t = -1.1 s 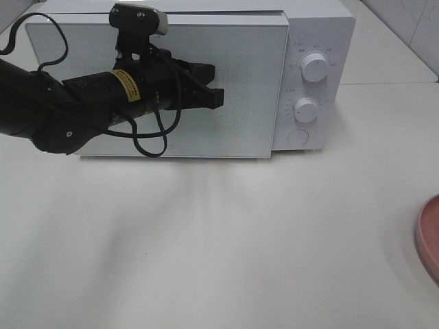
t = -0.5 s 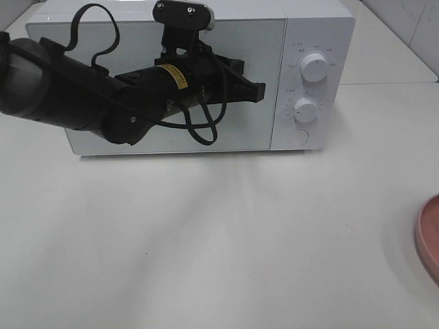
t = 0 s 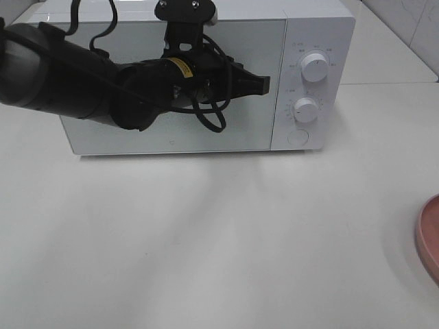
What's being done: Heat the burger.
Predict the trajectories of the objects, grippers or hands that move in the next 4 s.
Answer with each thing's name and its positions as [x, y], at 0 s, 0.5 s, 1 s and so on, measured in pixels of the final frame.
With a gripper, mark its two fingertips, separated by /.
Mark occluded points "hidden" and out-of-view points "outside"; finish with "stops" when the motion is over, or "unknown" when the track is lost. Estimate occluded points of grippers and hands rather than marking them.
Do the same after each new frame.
black robot gripper: [268, 85]/[244, 69] [276, 154]/[280, 122] [197, 175]/[167, 149] [119, 197]/[54, 176] outside outside outside outside outside

